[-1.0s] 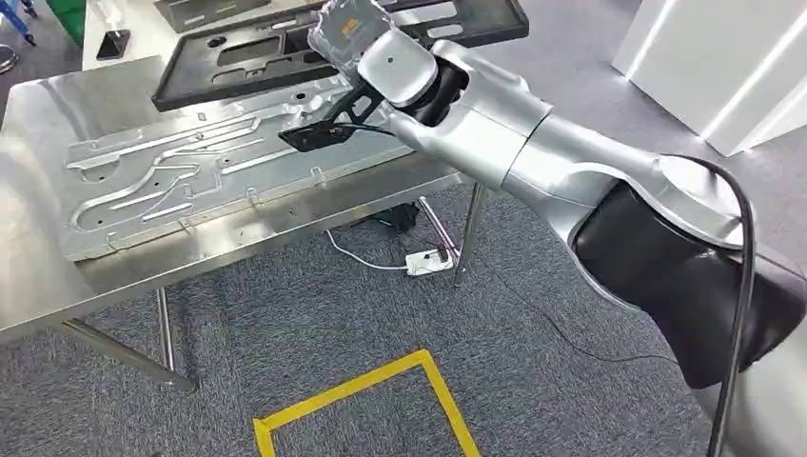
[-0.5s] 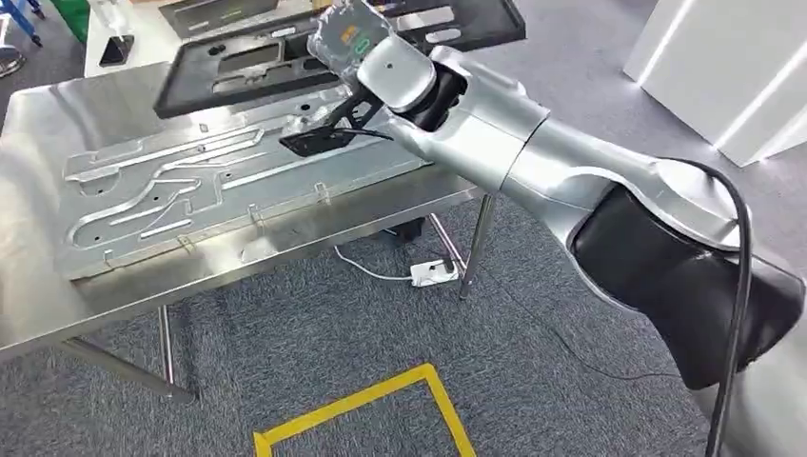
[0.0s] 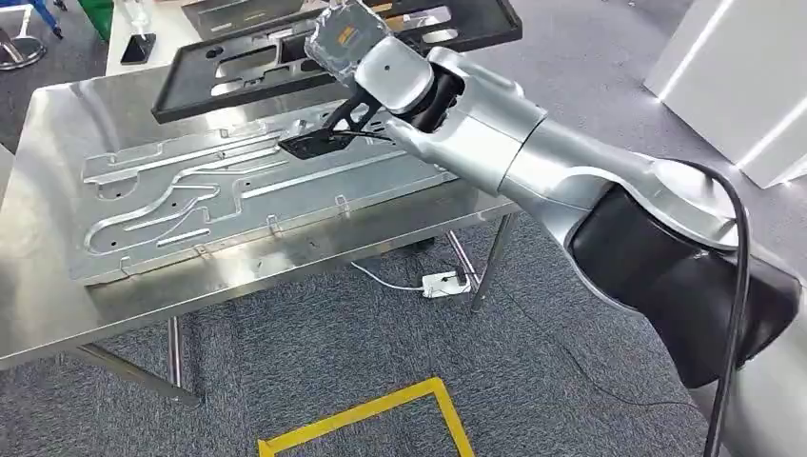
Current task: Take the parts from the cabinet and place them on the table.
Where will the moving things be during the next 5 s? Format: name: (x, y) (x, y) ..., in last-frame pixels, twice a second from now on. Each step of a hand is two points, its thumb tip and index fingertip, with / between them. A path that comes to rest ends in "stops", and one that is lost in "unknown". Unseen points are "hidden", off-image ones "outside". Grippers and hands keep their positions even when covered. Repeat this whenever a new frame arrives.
black plastic panel: (338, 44) (337, 49) (343, 47) (323, 64) (329, 67) (322, 74) (324, 74) (319, 87) (325, 91) (337, 107) (349, 123)
five-fingered robot hand: (323, 66)/(313, 32) (322, 71)/(311, 37) (328, 68)/(318, 34) (311, 87)/(303, 54) (318, 91)/(309, 57) (310, 98)/(303, 64) (313, 98)/(305, 64) (309, 111)/(301, 77) (323, 112)/(317, 81) (338, 129)/(333, 97) (353, 146)/(349, 113)

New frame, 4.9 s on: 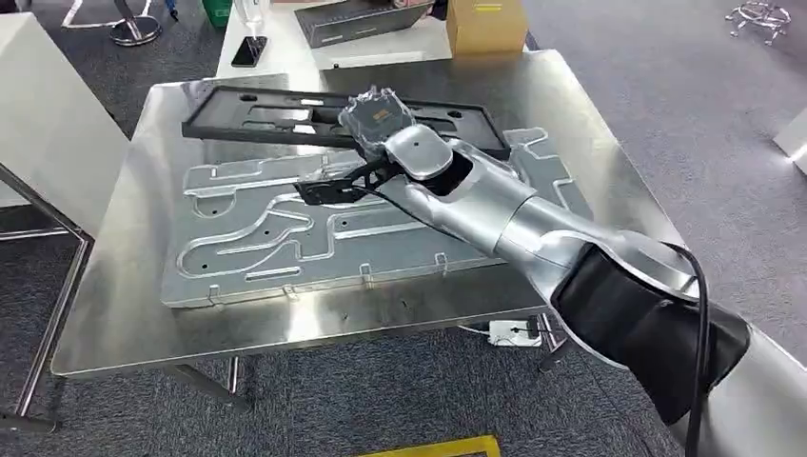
black plastic panel: (347, 120) (357, 135) (366, 149) (366, 154) (366, 159) (366, 166) (368, 192) (373, 203) (372, 199) (376, 181) (375, 154)
five-fingered robot hand: (351, 143)/(347, 110) (360, 158)/(357, 125) (368, 171)/(364, 139) (369, 176)/(364, 143) (369, 181)/(364, 148) (370, 183)/(364, 149) (372, 189)/(359, 149) (368, 194)/(352, 141) (372, 197)/(358, 144) (375, 197)/(364, 145) (380, 193)/(370, 138)

